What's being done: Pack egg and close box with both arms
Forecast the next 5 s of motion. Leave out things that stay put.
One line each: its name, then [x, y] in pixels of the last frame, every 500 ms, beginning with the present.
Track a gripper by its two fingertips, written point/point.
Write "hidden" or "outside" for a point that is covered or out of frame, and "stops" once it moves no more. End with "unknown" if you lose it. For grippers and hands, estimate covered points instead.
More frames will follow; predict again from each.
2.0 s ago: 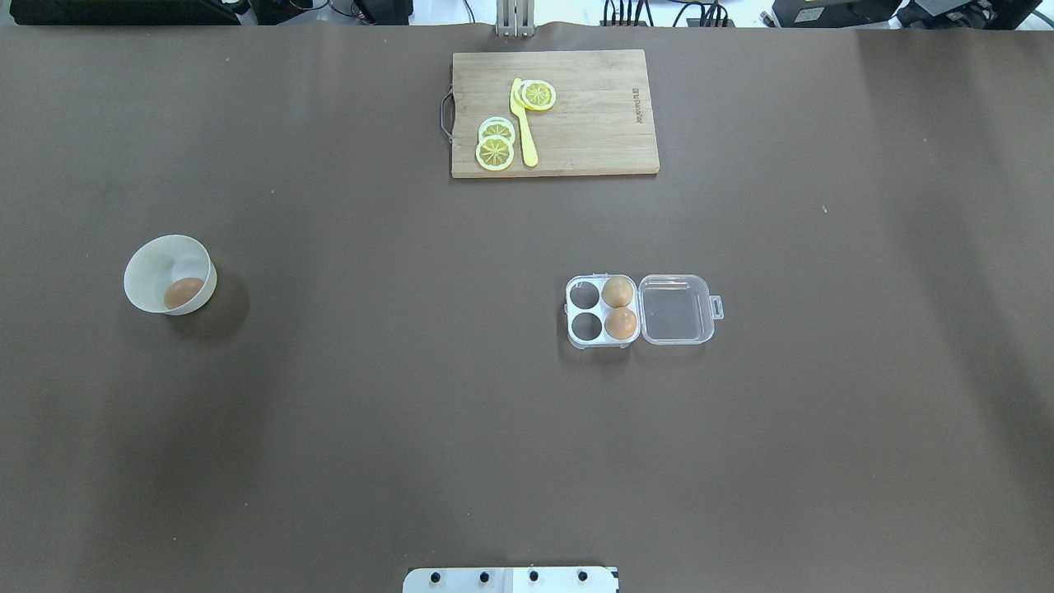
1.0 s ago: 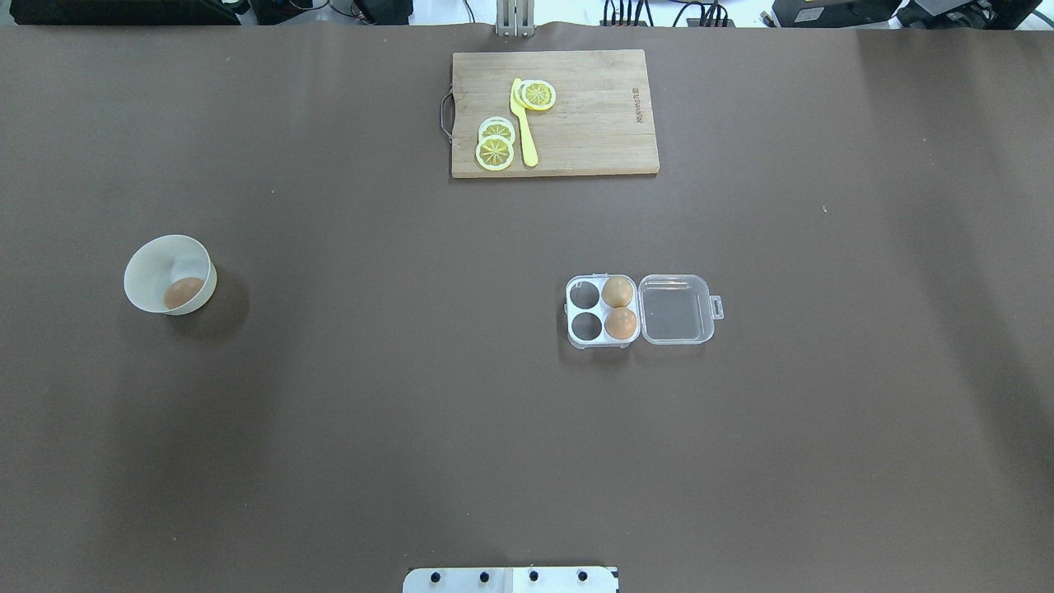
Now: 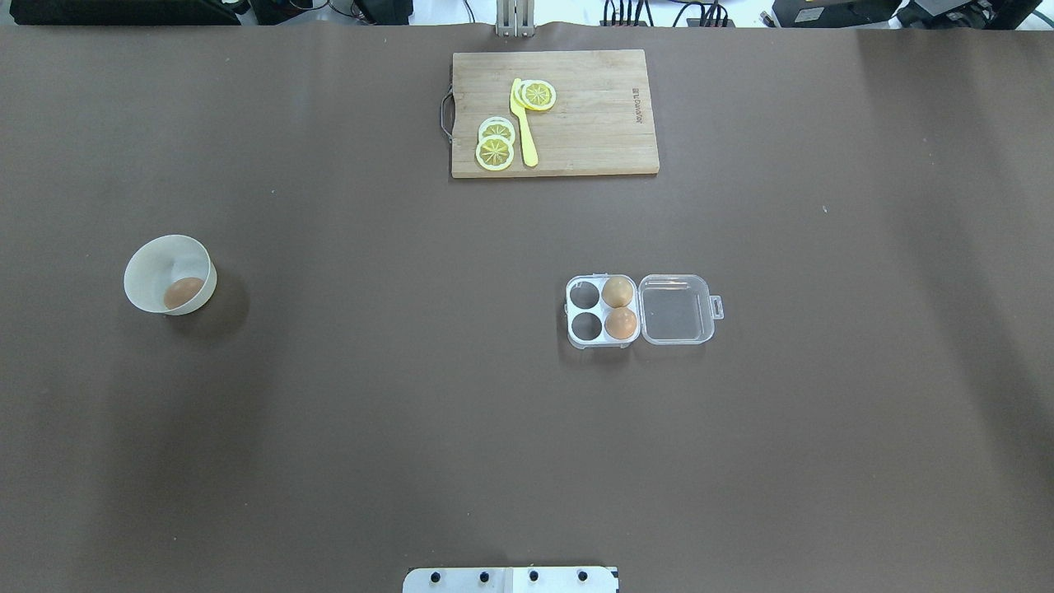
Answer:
robot's left gripper: outside outside outside outside outside [67, 221]/[123, 213] [133, 245]/[185, 243] [140, 257]/[187, 257] [148, 266]/[194, 267] [156, 276]/[201, 278] [159, 280]/[205, 282]

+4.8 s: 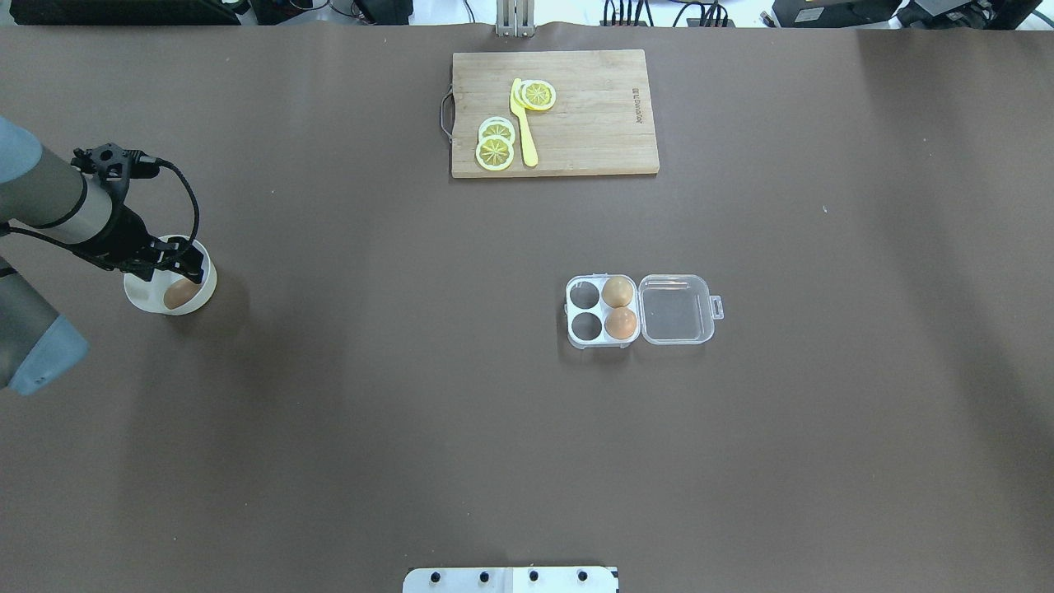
brown egg: [184, 293] [183, 293] [182, 294] [181, 296] [181, 298] [178, 301] [175, 302] [175, 302] [173, 299] [166, 283] [149, 241]
robot's left gripper: [158, 278]/[203, 280] [161, 283]/[206, 285] [161, 288]/[206, 290] [162, 290]/[208, 293] [169, 296]/[212, 299] [172, 299]/[210, 302] [169, 301]/[207, 304] [168, 302]/[206, 304] [169, 299]/[206, 302] [159, 284]/[197, 286] [139, 242]/[177, 239]

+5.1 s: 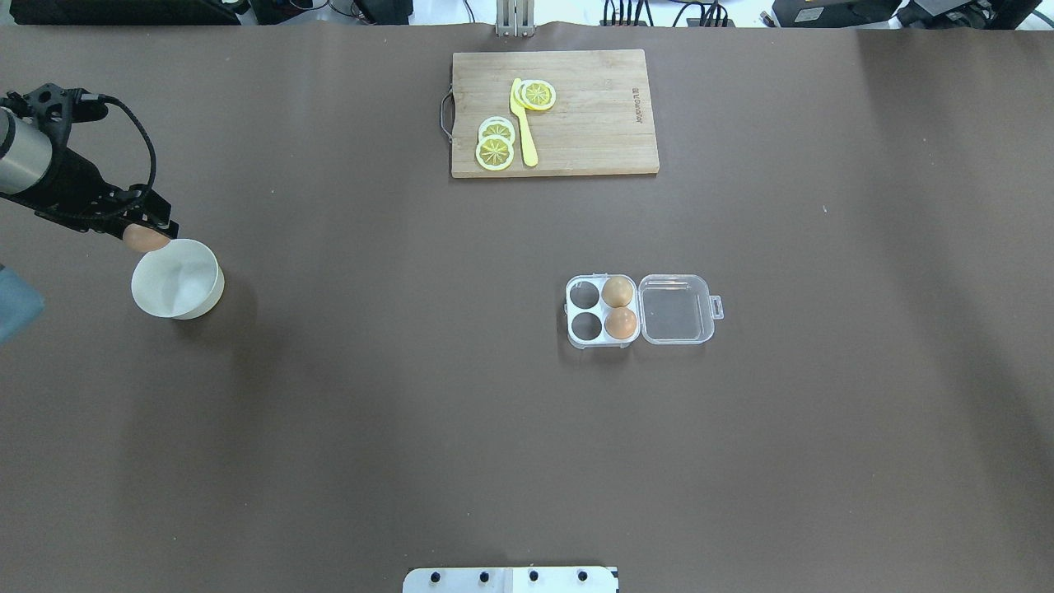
brown egg: [147, 236] [244, 190] [374, 223] [484, 251] [551, 289] [590, 301] [601, 300] [600, 300] [592, 316] [588, 326] [588, 326]
robot's left gripper: [142, 237]/[180, 235] [232, 190]/[269, 176] [364, 231]/[400, 213] [473, 255]/[507, 233] [541, 293]/[572, 270] [577, 305]/[609, 282] [587, 304]/[619, 281] [584, 304]/[616, 281] [579, 307]/[618, 279] [573, 308]/[620, 274] [571, 298]/[618, 263]

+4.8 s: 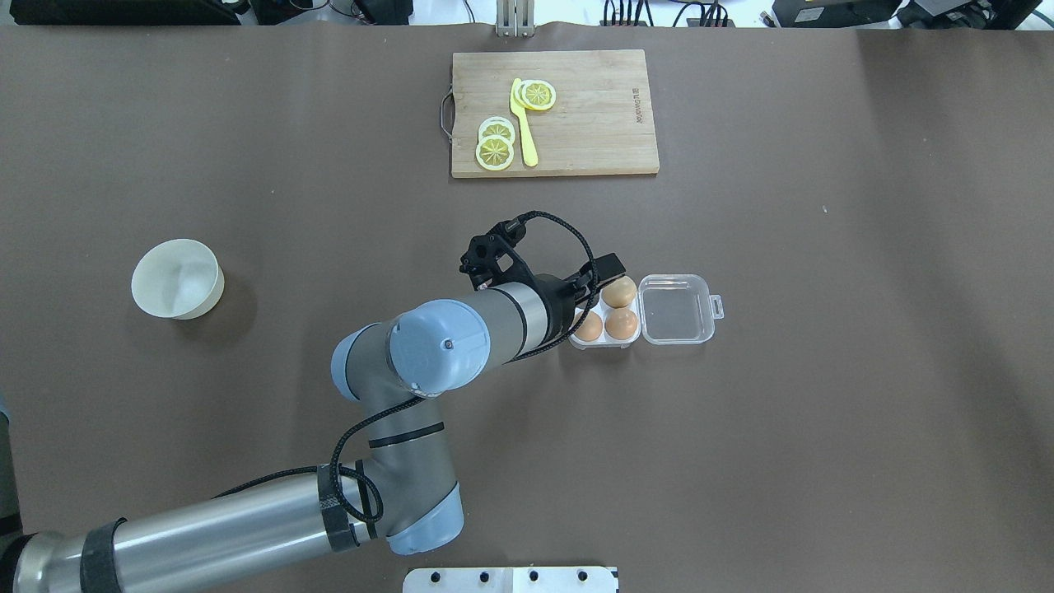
robot's left gripper: [573, 305]/[620, 271] [567, 293]/[613, 259] [568, 288]/[605, 259] [583, 270]/[585, 269] [579, 261]/[579, 261] [564, 255]/[564, 255] [558, 254]/[558, 254] stops
robot's right gripper: outside outside [1024, 140]/outside [957, 134]/[1004, 152] [911, 162]/[972, 179] [864, 206]/[932, 225] [813, 236]/[860, 263] [758, 263]/[798, 287] [717, 289]/[757, 312] [701, 286]/[734, 312] [703, 282]/[735, 309]

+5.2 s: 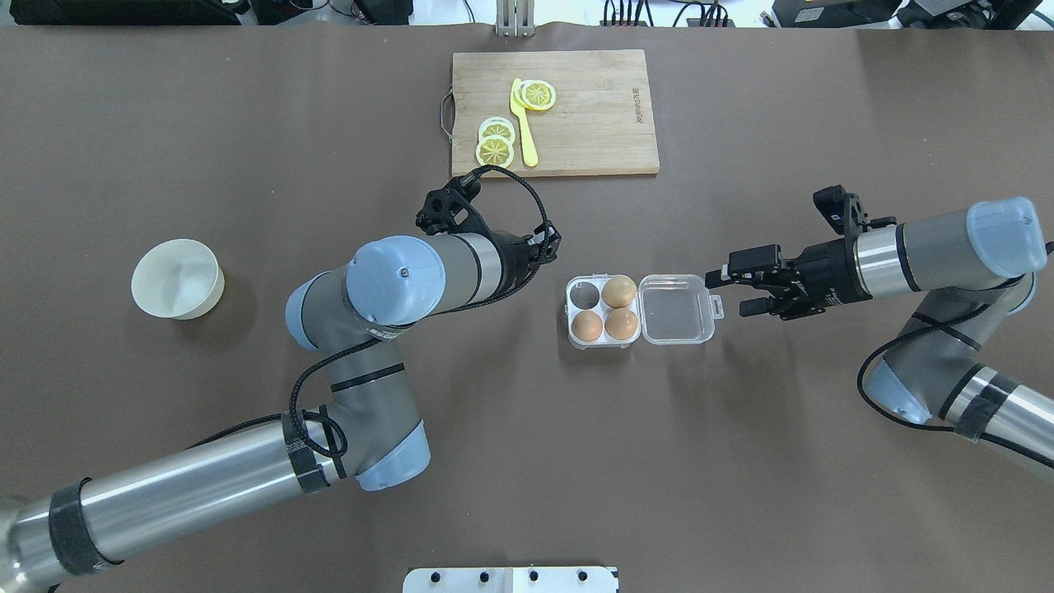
robot's right gripper: [706, 282]/[738, 309] [705, 280]/[737, 304] [701, 277]/[732, 299] [698, 279]/[730, 300] [694, 280]/[724, 300] [692, 283]/[719, 301] stops

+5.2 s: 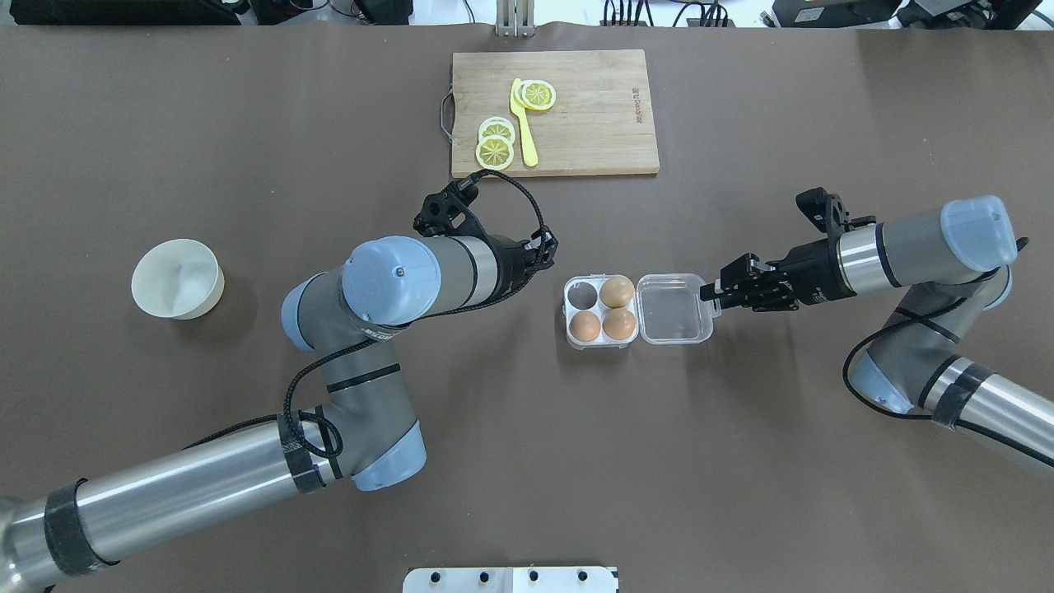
robot's left gripper: [550, 260]/[550, 260] [550, 260]/[550, 260] [551, 261]/[551, 261] [550, 260]/[550, 260] [547, 262]/[547, 262] [545, 262]/[545, 262] [544, 281]/[544, 281] [557, 302]/[557, 302] [564, 304]/[564, 304] stops
robot's right gripper: [701, 295]/[713, 303] [701, 296]/[713, 304] [706, 299]/[714, 305] [707, 301]/[714, 306] [709, 302]/[711, 304] [713, 296]/[713, 297] [719, 290]/[719, 291] [718, 288]/[719, 288] [716, 285]/[717, 285] [711, 281]/[711, 281] [700, 274]/[700, 275]

